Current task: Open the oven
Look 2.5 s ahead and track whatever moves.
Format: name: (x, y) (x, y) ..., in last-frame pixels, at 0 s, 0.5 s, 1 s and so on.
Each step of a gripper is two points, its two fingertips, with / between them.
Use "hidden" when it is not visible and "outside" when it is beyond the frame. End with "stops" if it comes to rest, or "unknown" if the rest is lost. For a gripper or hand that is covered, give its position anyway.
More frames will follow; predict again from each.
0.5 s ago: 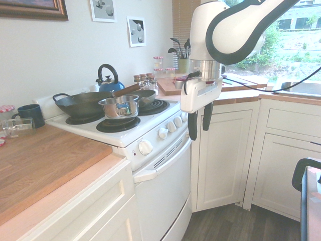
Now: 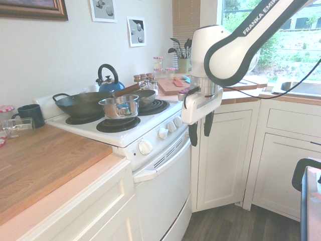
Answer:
white oven door: (165, 187) (165, 187) (165, 187) (165, 188) (172, 191) (193, 198)
robot gripper: (195, 146)/(207, 136) (185, 155)/(197, 147) (174, 156)/(186, 148) (169, 157)/(181, 149) (184, 165)/(193, 155) (224, 182)/(232, 173)

